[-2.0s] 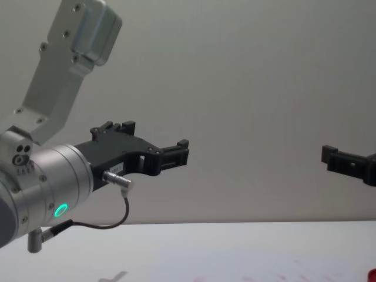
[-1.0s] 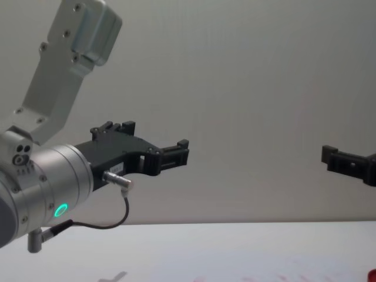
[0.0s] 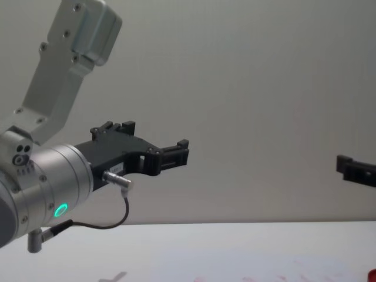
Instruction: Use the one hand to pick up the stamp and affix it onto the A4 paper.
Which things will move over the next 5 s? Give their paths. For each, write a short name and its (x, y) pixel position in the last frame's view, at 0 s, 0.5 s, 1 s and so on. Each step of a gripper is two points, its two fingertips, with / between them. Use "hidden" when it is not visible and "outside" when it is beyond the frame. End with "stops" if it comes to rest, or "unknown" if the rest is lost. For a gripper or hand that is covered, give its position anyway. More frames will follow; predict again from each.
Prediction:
right gripper: (341, 163)/(375, 146) (366, 187)/(375, 170) outside outside outside (375, 254)/(375, 236) (375, 259)/(375, 240) (375, 265)/(375, 247) (375, 270)/(375, 253) (375, 274)/(375, 259) (373, 270)/(375, 264)

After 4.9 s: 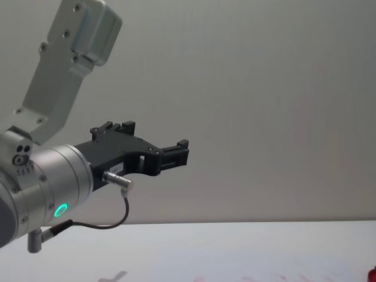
wooden stamp: hidden hidden (355, 241) (352, 255) (349, 274) hidden hidden hidden hidden (340, 280) (347, 263)
white A4 paper with red marks: (254, 270) (254, 270) (254, 270) (254, 270) (254, 270) (254, 270) (254, 270) (253, 271) (251, 272) (246, 270) (244, 270)
right gripper: (375, 273)/(375, 267) (363, 258)/(369, 252) (349, 242)/(362, 237) (343, 256)/(359, 251) (338, 277)/(357, 271) outside outside outside outside (332, 281)/(351, 281) (339, 265)/(356, 263)

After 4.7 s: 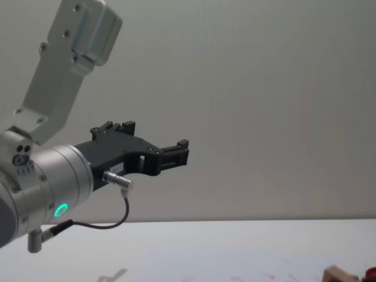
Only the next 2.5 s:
wooden stamp: (340, 280) (352, 252) (358, 236) hidden hidden hidden
right gripper: (332, 281)/(351, 281) (344, 254)/(360, 251) (351, 238)/(365, 233) outside outside outside

